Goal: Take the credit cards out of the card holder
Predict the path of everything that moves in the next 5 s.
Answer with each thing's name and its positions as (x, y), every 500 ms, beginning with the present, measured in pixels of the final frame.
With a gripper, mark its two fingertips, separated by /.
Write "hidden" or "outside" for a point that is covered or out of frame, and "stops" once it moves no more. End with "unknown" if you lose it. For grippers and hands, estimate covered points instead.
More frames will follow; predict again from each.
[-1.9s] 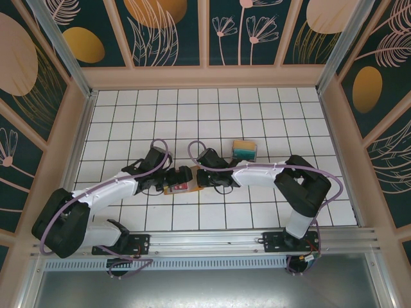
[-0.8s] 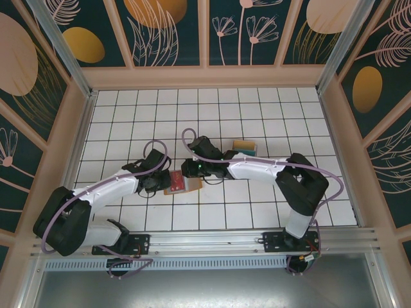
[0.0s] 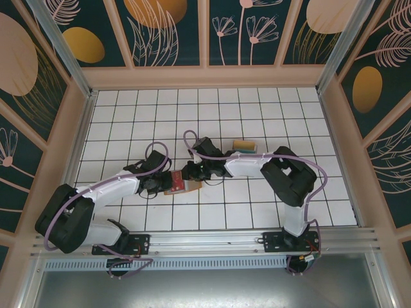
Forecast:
right gripper: (182, 175)/(184, 179) (182, 176)/(184, 180) (183, 177)/(184, 181) (185, 178)/(186, 181) (187, 178)/(188, 180) stops

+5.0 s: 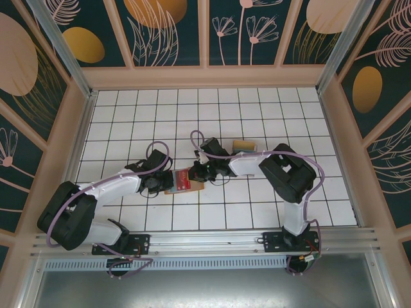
red credit card: (183, 180) (191, 179) (201, 174) (213, 155) (233, 160) (240, 168) (240, 169) (241, 168) (241, 167) (241, 167) hidden
left gripper: (171, 183)/(171, 186) (171, 183)/(171, 186) (171, 183)/(171, 186) (179, 168)/(180, 172) (181, 158)/(183, 162) (181, 157)/(182, 160) (180, 157)/(181, 160) (180, 157)/(181, 161) (180, 159)/(181, 163) (177, 169)/(178, 173) (175, 178)/(176, 182)
right gripper: (189, 176)/(189, 179) (196, 175)/(197, 178) (205, 171)/(206, 173) (216, 155)/(217, 157) (234, 158)/(235, 160) (241, 165)/(241, 167) (241, 167)/(241, 169) (240, 164)/(241, 168) (224, 157)/(226, 161) (205, 164)/(207, 169) (200, 177)/(201, 182)

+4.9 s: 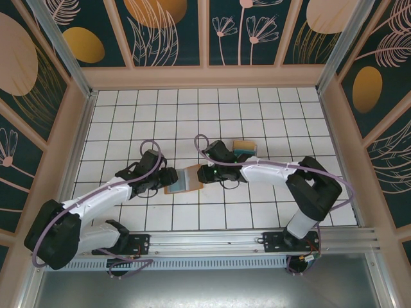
left gripper: (175, 177)/(176, 181) (175, 180)/(175, 184) (177, 180)/(178, 184) (185, 179)/(185, 183) (182, 178)/(182, 182) (177, 179)/(178, 183) (178, 179)/(178, 183) (181, 178)/(181, 182) (187, 175)/(188, 179) (187, 175)/(188, 179) (178, 178)/(179, 182)
right gripper: (199, 176)/(200, 180) (201, 182)/(202, 186) (202, 183)/(202, 187) (201, 182)/(201, 186) (200, 182)/(201, 186) (200, 182)/(201, 186) (200, 182)/(201, 186) (200, 182)/(200, 186) (199, 182)/(200, 186) (197, 180)/(198, 184) (191, 174)/(192, 178)

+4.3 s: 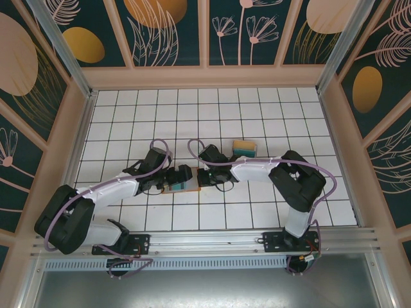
left gripper: (191, 174)/(191, 178) (182, 177)/(182, 180) (173, 179)/(173, 183) stops
right gripper: (199, 182)/(200, 186) (193, 176)/(194, 180) (188, 170)/(189, 175) (183, 174)/(185, 179) (182, 176)/(184, 180) (183, 176)/(184, 179) (184, 175)/(185, 179) (183, 177)/(184, 181) (185, 178)/(186, 181) (189, 177)/(190, 180) (189, 177)/(190, 180)

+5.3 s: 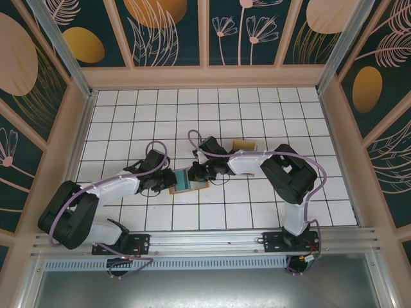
teal credit card: (182, 180) (182, 180) (184, 180) (185, 180) (183, 180) (187, 179) (196, 178) hidden hidden hidden hidden
left gripper: (175, 181)/(175, 185) (173, 180)/(174, 184) (174, 180)/(174, 184) (174, 180)/(175, 184) (174, 180)/(175, 184) (174, 180)/(175, 184) (174, 180)/(175, 184) (175, 174)/(176, 178) (177, 165)/(178, 169) (180, 156)/(181, 160) (180, 153)/(181, 156)
right gripper: (188, 176)/(189, 180) (189, 177)/(189, 180) (191, 177)/(192, 180) (191, 176)/(192, 179) (190, 176)/(191, 179) (194, 176)/(195, 178) (203, 174)/(203, 176) (213, 170)/(214, 172) (225, 164)/(226, 166) (237, 157)/(238, 159) (242, 154)/(243, 157)

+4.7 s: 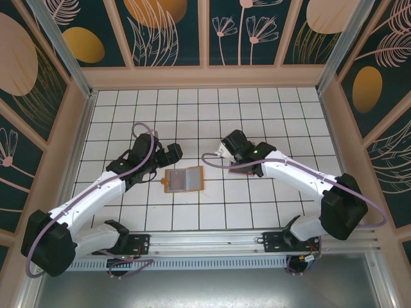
left gripper: (180, 152)/(182, 156) (180, 153)/(181, 157) (179, 154)/(181, 158) (179, 154)/(180, 158) (178, 163)/(179, 167) (177, 173)/(178, 176) (177, 177)/(178, 181) (177, 177)/(178, 181) (180, 176)/(180, 179) (185, 175)/(186, 179) (191, 175)/(191, 178)
right gripper: (242, 155)/(243, 157) (242, 154)/(243, 157) (242, 154)/(243, 158) (229, 150)/(232, 155) (207, 162)/(209, 167) (199, 176)/(201, 181) (201, 184)/(202, 188) stops

